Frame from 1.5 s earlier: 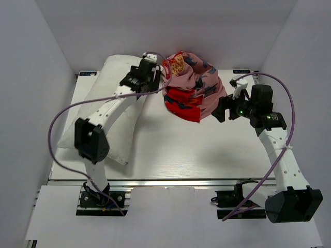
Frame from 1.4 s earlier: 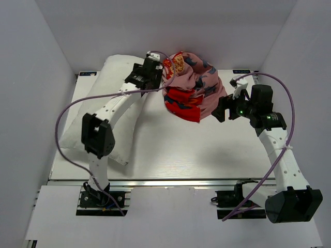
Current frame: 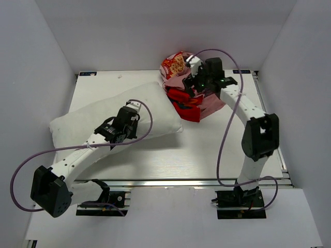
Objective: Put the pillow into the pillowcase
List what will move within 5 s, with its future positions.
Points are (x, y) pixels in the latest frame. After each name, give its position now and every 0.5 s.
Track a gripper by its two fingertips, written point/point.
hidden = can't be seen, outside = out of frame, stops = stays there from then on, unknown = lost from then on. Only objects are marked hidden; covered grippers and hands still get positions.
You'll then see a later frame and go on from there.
red and pink patterned pillowcase: (192, 87) (192, 87) (194, 88) (203, 93) (215, 100) (225, 106) (225, 110) (222, 107) (208, 100) (197, 95) (197, 117)
robot's left gripper: (132, 131)/(132, 131) (121, 128)/(134, 128) (124, 128)/(136, 128) (135, 122)/(146, 122) (138, 119)/(149, 119) (138, 118)/(149, 119) (134, 118)/(145, 119) (131, 124)/(142, 124) (131, 124)/(142, 124) (133, 121)/(145, 121) (134, 120)/(145, 120)
robot's right gripper: (185, 91)/(195, 80) (179, 90)/(185, 83) (195, 75)/(195, 75) (237, 91)/(237, 91) (271, 87)/(271, 87) (252, 80)/(269, 74) (200, 124)/(211, 114) (199, 126)/(211, 120) (209, 113)/(209, 113) (210, 60)/(210, 60) (200, 109)/(200, 109)

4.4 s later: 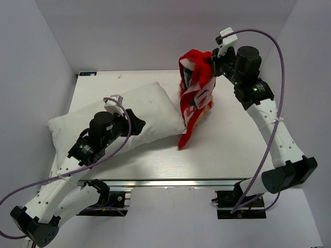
red and pink patterned pillowcase: (197, 93) (197, 115) (195, 121) (193, 122) (193, 121) (192, 122) (195, 120) (215, 109) (212, 111) (212, 123) (207, 127)
robot's left gripper: (133, 122)/(145, 122) (133, 121)/(144, 121) (153, 117)/(161, 116) (178, 120)/(185, 117) (186, 114)/(186, 113) (169, 111)/(169, 111) (146, 120)/(146, 120) (138, 114)/(138, 114) (147, 109)/(147, 109) (178, 115)/(178, 115) (169, 134)/(177, 136)
robot's right gripper: (209, 58)/(209, 58) (202, 108)/(202, 108) (193, 109)/(193, 109) (190, 105)/(190, 105) (189, 107)/(189, 107) (201, 107)/(201, 107) (227, 95)/(227, 95) (281, 67)/(281, 67) (260, 82)/(277, 74) (214, 102)/(223, 86) (196, 109)/(204, 98)

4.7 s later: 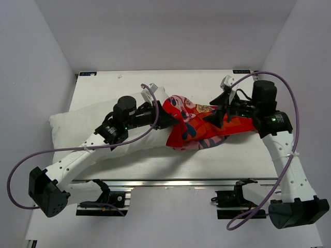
red and pink patterned pillowcase: (212, 125) (205, 128) (199, 130) (199, 130) (208, 127) (215, 130) stops
robot's left gripper: (178, 121)/(179, 121) (160, 129)/(169, 132) (135, 131)/(143, 131) (125, 135)/(133, 134) (131, 133)/(138, 132) (145, 129)/(153, 129) (143, 125)/(152, 125) (132, 127)/(141, 126) (133, 129)/(142, 128) (134, 130)/(143, 129) (143, 123)/(156, 124)
robot's right gripper: (203, 117)/(210, 102) (188, 111)/(196, 100) (155, 105)/(168, 97) (154, 117)/(165, 112) (186, 108)/(186, 108) (221, 135)/(221, 135) (207, 123)/(216, 109) (191, 139)/(198, 126) (195, 141)/(199, 131) (198, 134)/(198, 134) (198, 106)/(198, 106)

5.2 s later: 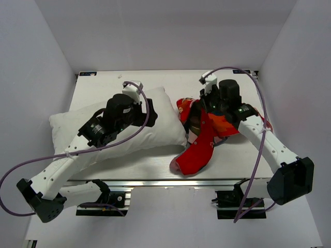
white pillow: (116, 128) (116, 128) (116, 128) (115, 129) (115, 130) (117, 132) (118, 132) (117, 134) (115, 137) (113, 146) (112, 150)
robot's left gripper: (139, 112)/(156, 115) (128, 95)/(145, 99) (130, 101)/(145, 107) (141, 106)/(142, 106) (138, 105)/(138, 105) (136, 124)/(136, 124) (141, 94)/(154, 98) (152, 105)/(164, 112) (155, 116)/(155, 116) (149, 127)/(149, 127) (155, 136)/(155, 136)
robot's right gripper: (199, 102)/(199, 102) (193, 81)/(193, 81) (192, 106)/(192, 106) (193, 114)/(193, 114) (193, 111)/(193, 111) (187, 102)/(187, 102) (190, 110)/(190, 110) (191, 111)/(191, 111) (191, 111)/(191, 111) (189, 106)/(189, 106) (179, 96)/(179, 96)

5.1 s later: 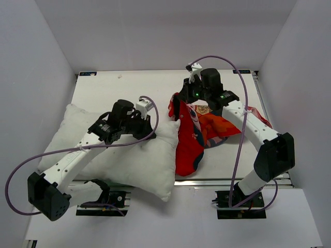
white pillow: (112, 150) (113, 148) (115, 147) (118, 147) (119, 144) (120, 136) (123, 129) (123, 130) (120, 131) stops
robot's left gripper: (156, 136)/(156, 136) (158, 127)/(158, 127) (161, 126)/(161, 126) (163, 132)/(163, 132) (164, 123)/(164, 123) (161, 112)/(161, 112) (157, 94)/(157, 94) (147, 96)/(157, 99) (140, 90)/(155, 97) (157, 126)/(170, 136) (161, 124)/(167, 129)
robot's right gripper: (178, 96)/(178, 96) (181, 101)/(181, 101) (177, 107)/(177, 107) (175, 94)/(175, 94) (177, 105)/(177, 105) (172, 107)/(172, 107) (173, 105)/(173, 105) (176, 102)/(180, 99) (194, 116)/(199, 111) (194, 133)/(199, 129) (193, 129)/(197, 126)

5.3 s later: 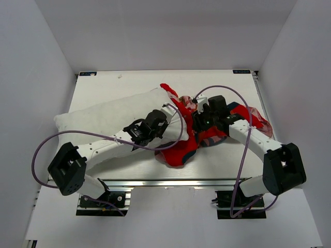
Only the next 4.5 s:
white pillow: (118, 129) (116, 127) (114, 124) (114, 124) (115, 128) (117, 133) (118, 136) (119, 137) stops
red and pink patterned pillowcase: (208, 128) (208, 126) (208, 125) (208, 125) (206, 124) (209, 129) (210, 131) (210, 133) stops
robot's left gripper: (161, 125)/(161, 125) (159, 124)/(159, 124) (153, 120)/(153, 120) (155, 122)/(155, 122) (159, 133)/(159, 133) (162, 147)/(162, 147) (164, 152)/(164, 152) (164, 157)/(164, 157) (153, 127)/(165, 134) (152, 96)/(166, 101)
robot's right gripper: (192, 127)/(198, 123) (191, 127)/(192, 126) (195, 128)/(195, 128) (180, 126)/(180, 126) (167, 108)/(167, 108) (172, 112)/(172, 112) (174, 108)/(174, 108) (172, 122)/(173, 121) (184, 139)/(189, 131) (193, 122)/(201, 115)

